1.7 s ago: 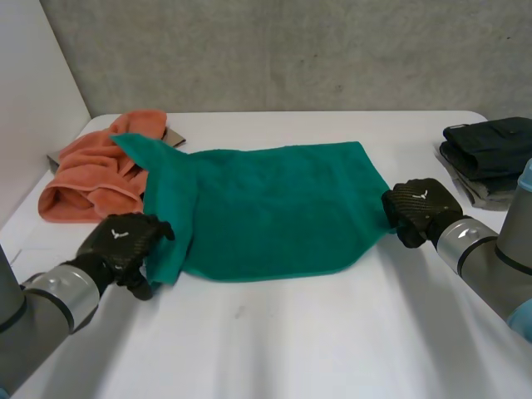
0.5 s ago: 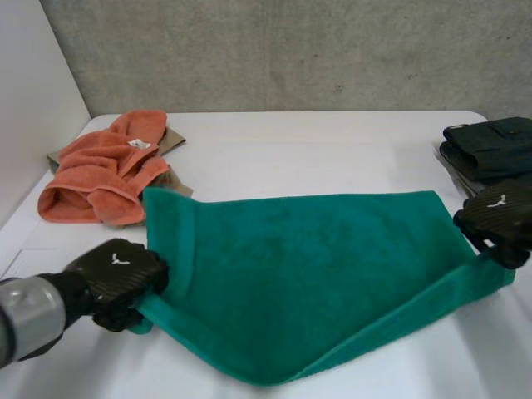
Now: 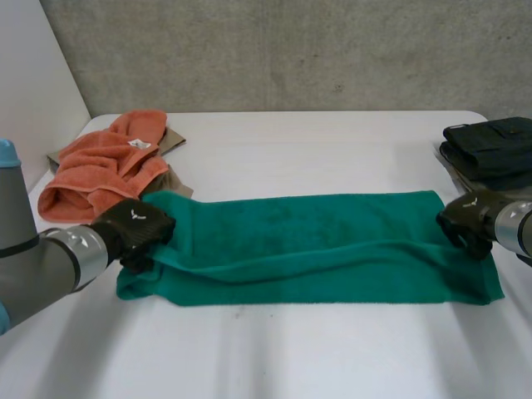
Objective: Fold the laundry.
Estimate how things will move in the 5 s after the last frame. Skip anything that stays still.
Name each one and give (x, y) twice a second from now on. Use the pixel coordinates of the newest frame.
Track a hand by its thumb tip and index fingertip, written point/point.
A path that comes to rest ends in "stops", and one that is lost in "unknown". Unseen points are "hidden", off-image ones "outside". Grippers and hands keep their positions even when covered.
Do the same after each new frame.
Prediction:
green towel: (312, 249) (312, 250) (313, 253) (308, 254) (301, 231) (307, 180) (311, 84) (317, 147) (317, 201) (312, 173) (254, 185)
left robot hand: (148, 266)/(168, 238) (145, 277)/(165, 249) (143, 283)/(164, 255) (144, 279)/(163, 252) (144, 241)/(161, 215) (141, 152)/(158, 128) (127, 90)/(138, 68) (145, 165)/(155, 139) (162, 198)/(173, 170) (176, 124)/(185, 94) (146, 121)/(151, 90)
right robot hand: (477, 255)/(455, 241) (472, 261)/(445, 234) (466, 285)/(435, 244) (454, 304)/(427, 265) (449, 252)/(434, 228) (468, 162)/(454, 141) (482, 94)/(465, 78) (469, 176)/(453, 144) (420, 251)/(403, 193) (326, 244)/(331, 170) (460, 192)/(453, 173)

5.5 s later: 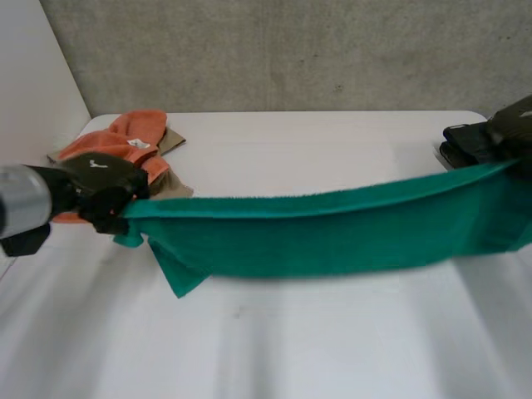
green towel: (328, 231) (291, 46) (301, 196) (308, 268) (300, 244) (295, 240) (340, 244) (344, 249) (311, 252) (307, 252) (273, 258)
left robot hand: (125, 229)/(143, 199) (93, 3)/(104, 0) (103, 235)/(126, 216) (125, 314)/(150, 288) (149, 240)/(176, 195) (151, 253)/(186, 188) (147, 259)/(183, 186) (155, 260)/(191, 185) (170, 271)/(209, 195) (189, 270)/(228, 193) (188, 239)/(218, 157)
right robot hand: (517, 173)/(504, 156) (510, 6)/(502, 0) (515, 188)/(501, 179) (490, 262)/(472, 247) (442, 202)/(427, 175) (452, 226)/(434, 183) outside outside (286, 238)/(278, 210) (372, 258)/(362, 211) (293, 262)/(261, 186)

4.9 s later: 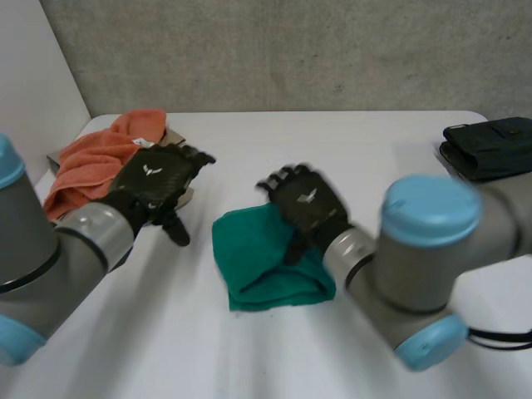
green towel: (273, 258) (273, 258) (272, 256) (266, 249) (317, 221) (454, 161) (507, 137) stops
orange towel: (109, 169) (109, 169) (109, 169) (109, 169) (109, 169) (109, 169) (109, 169) (109, 169) (123, 142) (168, 132) (270, 235)
left robot hand: (185, 242)/(214, 160) (203, 229)/(235, 145) (224, 225)/(263, 138) (252, 259)/(316, 167) (273, 272)/(350, 175) (283, 252)/(355, 150) (282, 237)/(352, 128) (159, 172)/(192, 79) (109, 99)/(118, 35) (178, 93)/(192, 43) (290, 248)/(327, 164)
right robot hand: (290, 261)/(258, 185) (307, 265)/(270, 191) (317, 270)/(277, 202) (302, 282)/(271, 226) (293, 288)/(268, 240) outside outside (395, 125)/(377, 32) (392, 165)/(372, 79) (394, 219)/(375, 141) (421, 219)/(407, 141)

